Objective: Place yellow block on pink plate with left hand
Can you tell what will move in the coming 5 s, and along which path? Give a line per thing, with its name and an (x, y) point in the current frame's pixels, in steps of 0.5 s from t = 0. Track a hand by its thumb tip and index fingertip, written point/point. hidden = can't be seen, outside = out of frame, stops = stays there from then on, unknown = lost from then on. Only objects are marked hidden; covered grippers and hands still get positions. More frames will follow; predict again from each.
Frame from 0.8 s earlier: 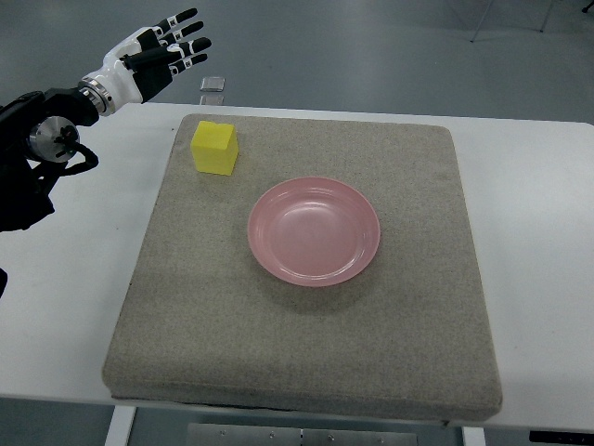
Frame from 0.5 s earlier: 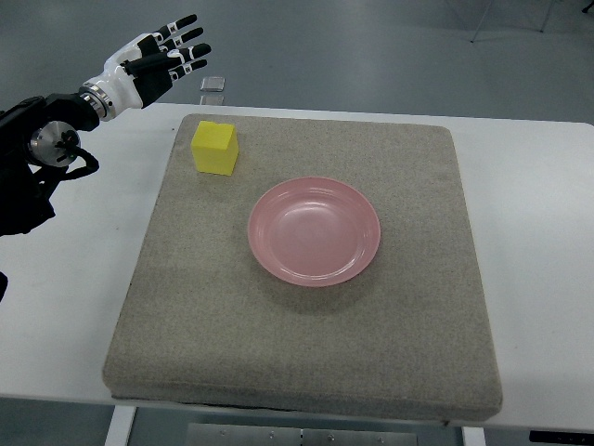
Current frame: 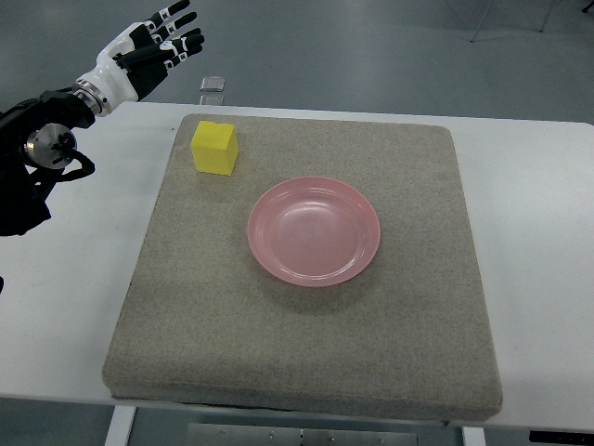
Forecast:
yellow block: (214, 148) (214, 148) (214, 148) (214, 148) (216, 148) (217, 146) (236, 138) (259, 129) (262, 118) (283, 143) (300, 187)
white and black robot hand: (203, 39)/(188, 2) (214, 87)/(222, 35) (216, 130)/(242, 73) (211, 158)/(246, 107) (208, 168)/(244, 121) (212, 164)/(238, 128) (230, 156)/(257, 123) (252, 146)/(282, 115) (255, 136)/(285, 105) (273, 161)/(308, 131) (287, 201)/(327, 177)

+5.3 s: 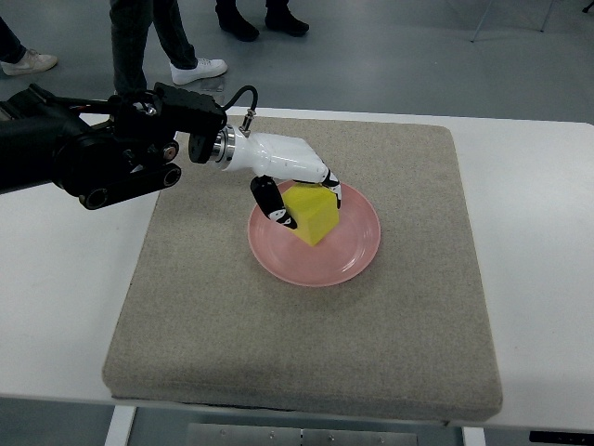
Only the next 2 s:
yellow block: (310, 214) (328, 217) stops
white and black robot hand: (295, 227)/(339, 206) (293, 234)/(366, 195) (302, 126)/(353, 36) (242, 63)/(244, 8) (211, 73)/(199, 29)

